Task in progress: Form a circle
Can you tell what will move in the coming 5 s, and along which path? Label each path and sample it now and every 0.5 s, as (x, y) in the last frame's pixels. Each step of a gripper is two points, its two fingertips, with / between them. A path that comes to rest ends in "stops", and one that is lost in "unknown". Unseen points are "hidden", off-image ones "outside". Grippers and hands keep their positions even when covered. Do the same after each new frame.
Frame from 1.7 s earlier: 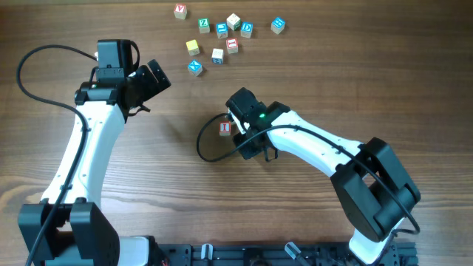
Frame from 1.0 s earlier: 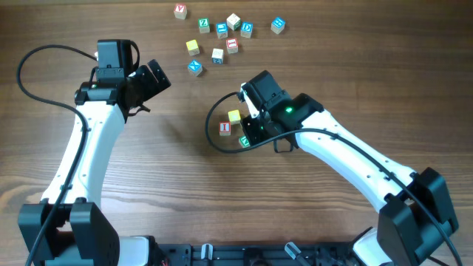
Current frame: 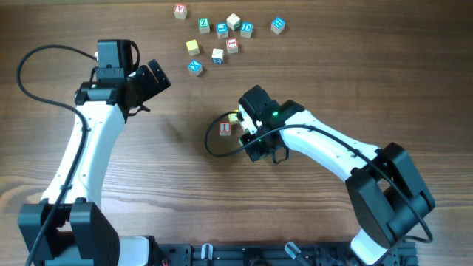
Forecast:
robot's right gripper: (255, 150)/(255, 150) (255, 149)/(255, 148) (255, 144)/(255, 144) (246, 126)/(246, 126) (236, 89)/(237, 89) (240, 122)/(241, 122) (240, 149)/(240, 149) (241, 150)/(241, 150) (243, 152)/(243, 152) (253, 65)/(261, 64) (323, 51)/(358, 57)

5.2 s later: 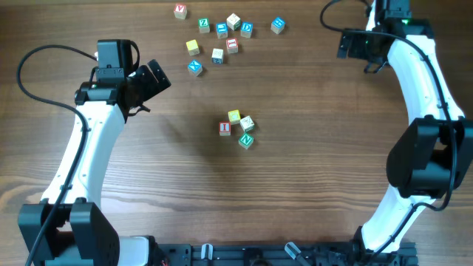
robot's left gripper: (131, 96)/(162, 77) (131, 96)/(162, 77) (131, 96)/(162, 77) (131, 96)/(162, 77) (131, 96)/(162, 77) (131, 96)/(162, 77) (109, 71)/(141, 50) (132, 53)/(164, 32) (188, 61)/(211, 52) (191, 64)/(204, 58) (190, 70)/(203, 64)

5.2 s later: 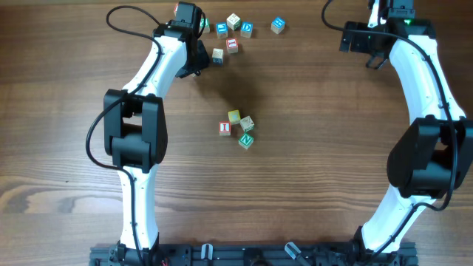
blue letter block: (195, 68) hidden (192, 69) (191, 70) (190, 70) (189, 83) (214, 137) (227, 158) hidden hidden hidden
robot's left gripper: (190, 69)/(201, 64) (188, 71)/(201, 68) (185, 66)/(197, 64) (186, 67)/(197, 65) (189, 67)/(195, 66) (179, 61)/(188, 60) (209, 136)/(216, 137) (226, 154)/(234, 156) (223, 143)/(233, 145) stops

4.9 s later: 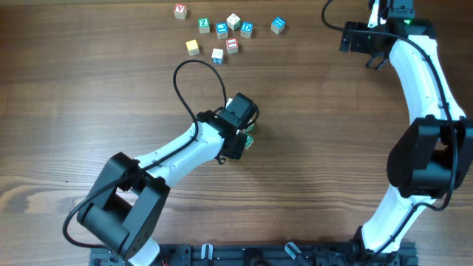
robot's left gripper: (222, 142)/(232, 146) (223, 140)/(235, 144) (226, 127)/(229, 128) (216, 137)/(216, 137) (219, 135)/(219, 135) (223, 136)/(223, 136) (223, 136)/(223, 136) (226, 141)/(226, 141) (226, 134)/(227, 134) (223, 139)/(223, 139) (222, 137)/(223, 137)

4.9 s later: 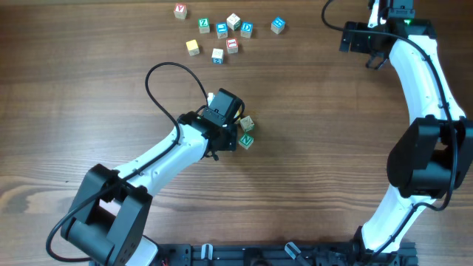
robot's left gripper: (222, 137)/(223, 137) (222, 138)/(222, 138) (221, 139)/(222, 139) (223, 140)/(223, 140) (227, 138)/(227, 138) (222, 143)/(236, 143) (223, 143)/(236, 144) (223, 143)/(235, 145) (223, 143)/(233, 145) (226, 141)/(237, 145) (225, 138)/(239, 144)

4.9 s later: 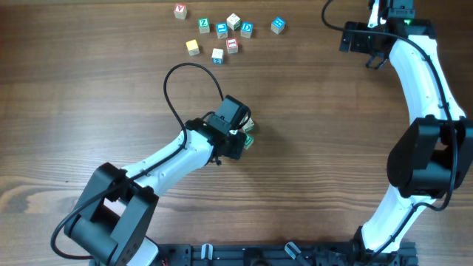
robot's left gripper: (225, 139)/(239, 144) (222, 149)/(222, 149) (224, 149)/(224, 149) (224, 148)/(225, 148) (206, 109)/(206, 109) (164, 121)/(196, 107) stops
robot's right gripper: (345, 40)/(381, 44) (345, 40)/(381, 44) (345, 40)/(381, 44) (345, 40)/(381, 44) (345, 40)/(381, 44) (345, 40)/(381, 44) (345, 40)/(381, 44) (345, 40)/(381, 44) (345, 40)/(381, 44) (346, 37)/(382, 42) (329, 44)/(333, 45)

